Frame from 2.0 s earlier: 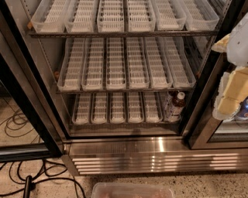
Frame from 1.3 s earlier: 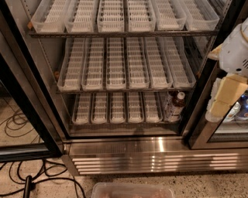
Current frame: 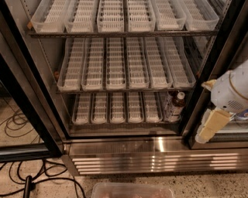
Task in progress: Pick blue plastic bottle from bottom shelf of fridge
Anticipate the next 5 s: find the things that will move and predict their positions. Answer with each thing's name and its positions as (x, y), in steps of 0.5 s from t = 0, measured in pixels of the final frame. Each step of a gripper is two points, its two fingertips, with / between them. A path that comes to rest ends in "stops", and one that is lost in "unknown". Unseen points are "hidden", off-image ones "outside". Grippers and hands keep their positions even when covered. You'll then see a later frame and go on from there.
robot gripper: (199, 141)/(202, 85) (195, 144)/(203, 92) (190, 148)/(205, 99) (187, 150)/(206, 105) (181, 150)/(205, 111) (175, 149)/(203, 117) (170, 149)/(200, 121) (169, 148)/(198, 121) (166, 148)/(193, 121) (164, 150)/(188, 123) (161, 154)/(188, 124)

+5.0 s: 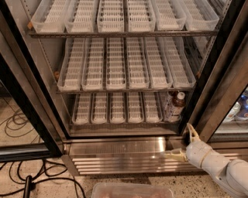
robot gripper: (161, 154)/(188, 124) (162, 149)/(184, 125) (160, 145)/(180, 127) (157, 142)/(177, 128) (155, 141)/(179, 129) (152, 142)/(184, 129) (149, 143)/(189, 130) (152, 135)/(180, 128) (153, 130)/(175, 126) (153, 127)/(177, 125) (153, 124)/(179, 122)

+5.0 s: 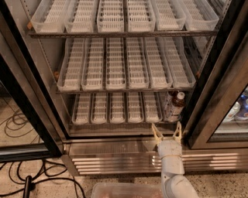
robot gripper: (153, 124)/(179, 122) (149, 125)/(184, 124) (151, 123)/(188, 121) (154, 116)/(186, 113) (153, 114)/(185, 112) (152, 112)/(184, 110) (152, 110)/(185, 109) (153, 109)/(185, 108) (157, 106)/(186, 103) (160, 103)/(186, 101) (163, 103)/(186, 101)

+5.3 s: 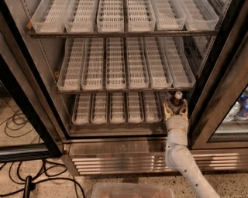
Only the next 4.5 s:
iced tea bottle with blue label: (174, 107) (174, 107) (174, 107) (175, 110) (176, 111) (176, 113) (177, 114) (171, 119) (161, 132) (152, 142)
second iced tea bottle with blue label: (170, 99) (170, 99) (170, 99) (171, 99) (172, 99) (175, 105) (176, 107) stops
robot gripper: (164, 103)/(186, 101) (165, 103)/(185, 101) (165, 102)/(185, 101) (166, 105)/(186, 103) (167, 105)/(188, 104) (166, 109)/(186, 106) (167, 111)/(186, 107) (161, 116)/(181, 112) (151, 130)/(170, 124) (141, 143)/(160, 134)

